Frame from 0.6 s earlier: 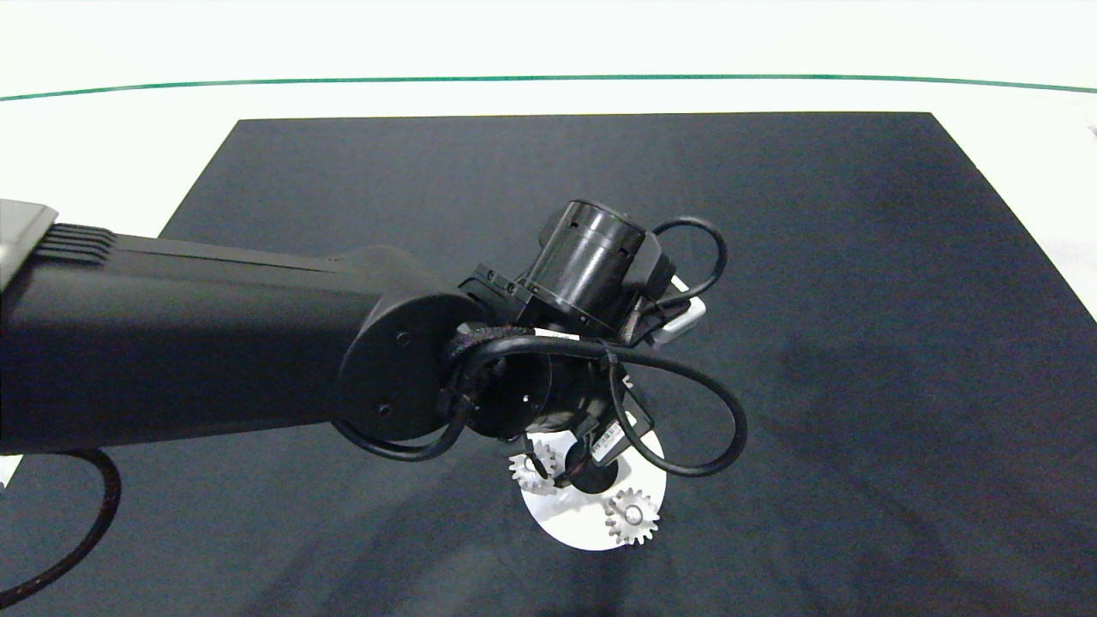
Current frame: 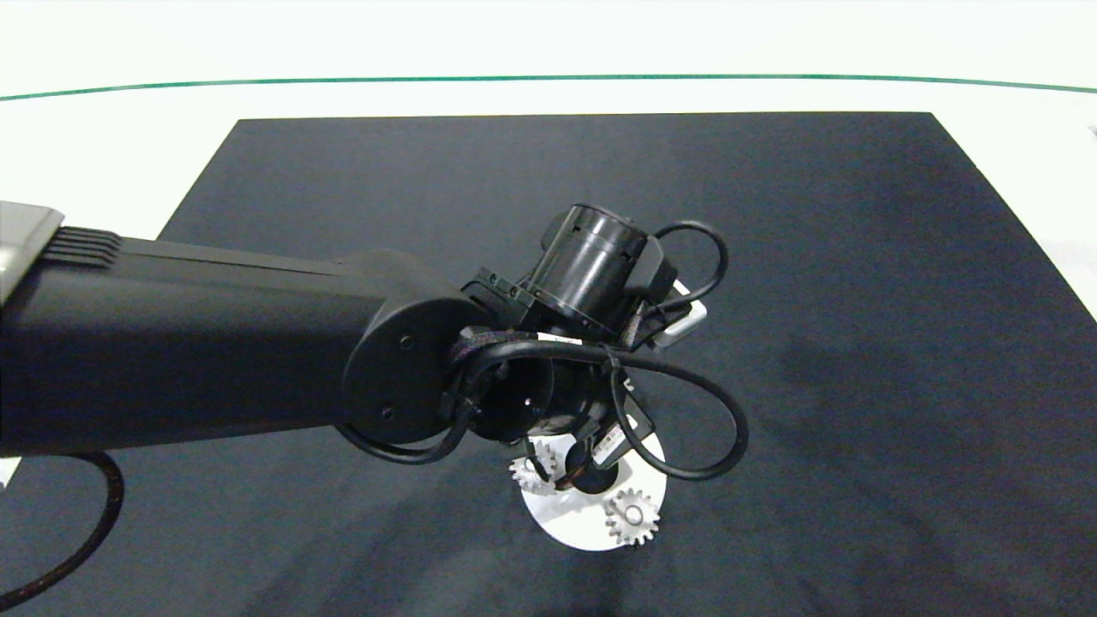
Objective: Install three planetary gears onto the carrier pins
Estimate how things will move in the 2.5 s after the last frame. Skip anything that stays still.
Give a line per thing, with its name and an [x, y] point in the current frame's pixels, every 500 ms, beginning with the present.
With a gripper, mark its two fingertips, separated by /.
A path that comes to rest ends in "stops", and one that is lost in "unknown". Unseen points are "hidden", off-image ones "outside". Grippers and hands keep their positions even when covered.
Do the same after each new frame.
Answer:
robot's left gripper: [610, 387]/[620, 401] [615, 397]/[626, 411] [615, 399]/[625, 413] [590, 365]/[652, 450] [580, 353]/[645, 436] [353, 274]/[443, 342]
robot's right gripper: outside outside outside outside outside [1078, 477]/outside

